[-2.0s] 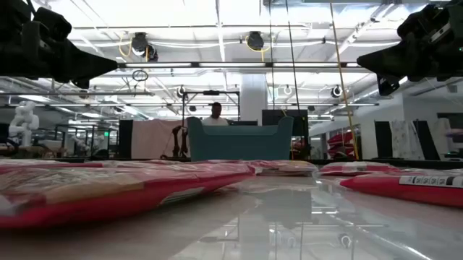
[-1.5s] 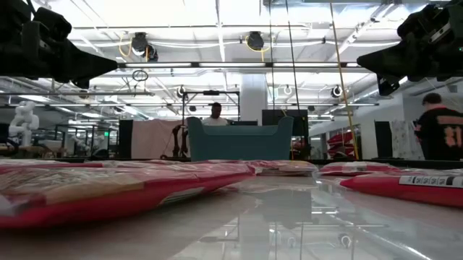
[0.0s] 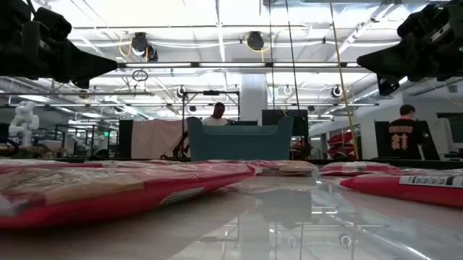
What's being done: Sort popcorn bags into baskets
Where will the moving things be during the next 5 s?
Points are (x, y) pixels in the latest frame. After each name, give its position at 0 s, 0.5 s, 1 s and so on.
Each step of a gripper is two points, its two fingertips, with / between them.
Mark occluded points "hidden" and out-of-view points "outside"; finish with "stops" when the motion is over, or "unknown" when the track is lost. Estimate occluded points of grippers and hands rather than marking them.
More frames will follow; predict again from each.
red popcorn bag: (361, 169) (361, 169) (361, 169) (361, 169) (361, 169) (361, 169) (361, 169) (360, 169) (358, 166) (352, 152) (356, 162)
robot's left gripper: (118, 67)/(117, 66) (118, 67)/(117, 66) (118, 67)/(117, 66) (118, 67)/(117, 66) (118, 66)/(117, 65) (118, 65)/(117, 64) (118, 65)/(117, 64) (118, 66)/(117, 65) (116, 39)/(115, 37) (155, 28)/(153, 25) (220, 58)/(217, 54)
robot's right gripper: (360, 61)/(360, 61) (360, 61)/(360, 61) (360, 61)/(360, 61) (357, 52)/(356, 53) (333, 31)/(332, 34) (343, 48)/(341, 55) (393, 110)/(379, 109) (389, 160)/(371, 154) (378, 173)/(377, 172) (352, 128)/(352, 128) (364, 116)/(364, 116)

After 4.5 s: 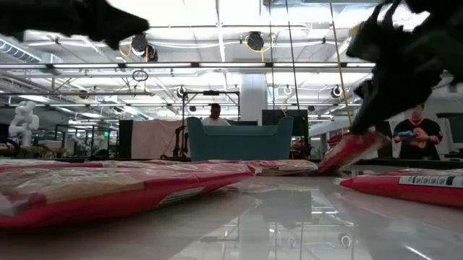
red popcorn bag: (352, 152) (356, 162) (360, 170) (360, 170) (362, 160) (364, 151) (366, 167) (359, 170) (350, 170) (341, 170) (339, 168)
red popcorn bag: (262, 168) (262, 168) (262, 168) (262, 168) (260, 167) (259, 166) (259, 167) (256, 166) (252, 165) (247, 165) (247, 165)
robot's left gripper: (155, 28)/(153, 25) (220, 58)/(217, 54) (285, 72)/(285, 71) (306, 123)/(307, 124) (302, 129)/(303, 130) (323, 99)/(321, 106) (319, 105)/(328, 119) (317, 118)/(321, 124) (304, 144)/(304, 152) (285, 165)/(283, 172) (282, 168)/(279, 175)
robot's right gripper: (352, 128)/(352, 128) (364, 116)/(364, 116) (401, 149)/(387, 145) (399, 182)/(370, 167) (363, 174)/(362, 174) (360, 125)/(360, 125) (376, 129)/(376, 129) (414, 155)/(414, 155) (408, 169)/(407, 169) (412, 153)/(407, 153) (404, 182)/(367, 162)

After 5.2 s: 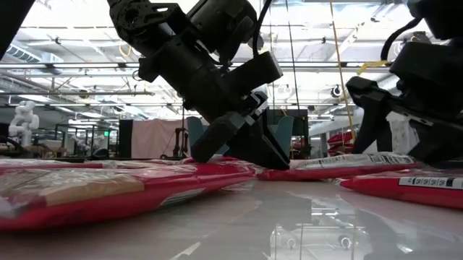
red popcorn bag: (338, 167) (313, 142) (307, 110) hidden hidden hidden hidden hidden (176, 42) (177, 62) (179, 71)
robot's left gripper: (281, 169)/(278, 175) (273, 93)/(272, 95) (250, 54)/(248, 53) (213, 57)/(212, 57) (175, 39)/(175, 32) (189, 4)/outside outside outside (171, 49)/(171, 48) (166, 83)/(165, 83) (165, 86)/(165, 85)
robot's right gripper: (381, 180)/(350, 159) (353, 138)/(347, 135) (342, 88)/(340, 89) (320, 50)/(319, 52) outside outside outside outside (227, 26)/(237, 37) (178, 3)/(192, 19) (182, 36)/(185, 38)

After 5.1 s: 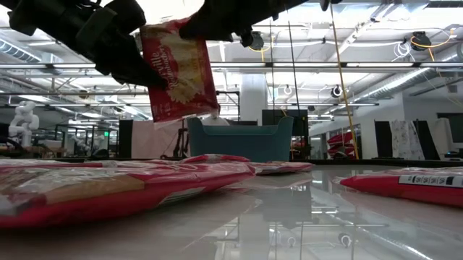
red popcorn bag: (179, 72) (201, 53) (223, 35) (245, 17) (235, 1) (233, 1) (231, 4) (230, 18) (236, 49) (242, 92) (240, 119)
robot's left gripper: (166, 85)/(165, 83) (162, 94)/(161, 87) (180, 62)/(182, 55) (196, 48)/(201, 38) (200, 16)/(199, 5) (202, 17)/(201, 5) (214, 15)/(213, 9) (206, 27)/(206, 25) (217, 48)/(217, 48) (223, 91)/(224, 91) (223, 118)/(223, 118)
robot's right gripper: (183, 38)/(184, 38) (208, 34)/(208, 35) (258, 15)/(259, 15) outside outside outside outside (255, 14)/(258, 20) (272, 73)/(274, 81) (309, 66)/(304, 76) (316, 64)/(311, 73)

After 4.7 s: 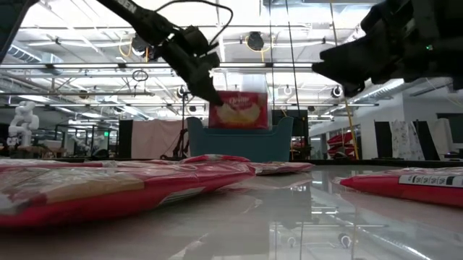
red popcorn bag: (239, 110) (240, 125) (231, 132) (229, 134) (229, 133) hidden hidden hidden hidden hidden hidden
robot's left gripper: (222, 106)/(222, 106) (223, 121)/(223, 120) (219, 123)/(220, 123) (218, 123)/(219, 123) (221, 122)/(221, 122) (215, 125)/(217, 124) (217, 120)/(221, 118) (221, 90)/(221, 89) (216, 96)/(215, 94) (214, 96)/(213, 95) (212, 99)/(211, 98)
robot's right gripper: (318, 58)/(312, 68) (316, 64)/(311, 73) (314, 72)/(311, 81) (314, 72)/(311, 81) (314, 72)/(311, 81) (314, 72)/(311, 81) (314, 83)/(313, 92) (294, 102)/(297, 107) (284, 131)/(292, 133) (293, 171)/(302, 174) (294, 126)/(301, 133)

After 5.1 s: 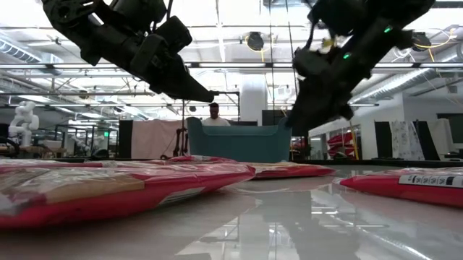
red popcorn bag: (252, 168) (252, 168) (251, 168) (252, 156) (252, 146) (252, 136) (242, 119) (227, 105) (218, 102) (218, 104) (221, 107)
robot's left gripper: (212, 99)/(212, 98) (211, 100)/(211, 98) (211, 100)/(210, 99) (209, 105)/(208, 104) (211, 114)/(211, 105) (223, 146)/(224, 130) (215, 121)/(215, 119) (194, 93)/(193, 92) (191, 96)/(190, 96) stops
robot's right gripper: (286, 128)/(295, 134) (280, 153)/(289, 163) (279, 171)/(282, 175) (265, 141)/(265, 141) (264, 104)/(264, 104) (264, 100)/(264, 100) (262, 88)/(262, 88) (268, 65)/(271, 74) (239, 41)/(244, 49) (229, 86)/(231, 90) (231, 86)/(232, 86)

